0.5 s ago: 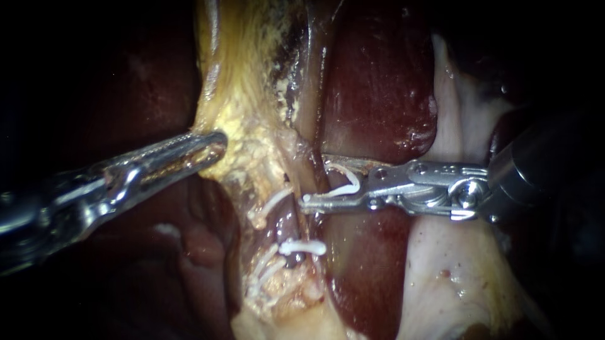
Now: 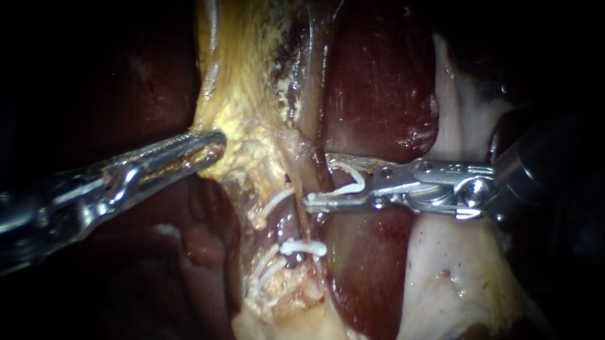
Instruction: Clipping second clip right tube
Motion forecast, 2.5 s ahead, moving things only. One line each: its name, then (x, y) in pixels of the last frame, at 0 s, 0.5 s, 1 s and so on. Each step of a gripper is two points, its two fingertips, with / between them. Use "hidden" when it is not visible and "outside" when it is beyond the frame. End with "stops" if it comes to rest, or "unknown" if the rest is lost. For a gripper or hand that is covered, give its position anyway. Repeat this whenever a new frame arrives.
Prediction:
white surgical clip: (337, 183) (398, 193) (343, 215) (325, 223) (308, 231) (297, 235)
yellowish gallbladder tissue: (265, 109) (251, 102) stops
left gripper: (224, 137)/(222, 150) (198, 121)/(196, 135) (195, 123)/(193, 137) stops
right gripper: (310, 158)/(306, 203) (366, 173)/(363, 222) (316, 196)/(311, 242) (300, 207)/(295, 247) (284, 217)/(278, 253) (274, 223)/(268, 256)

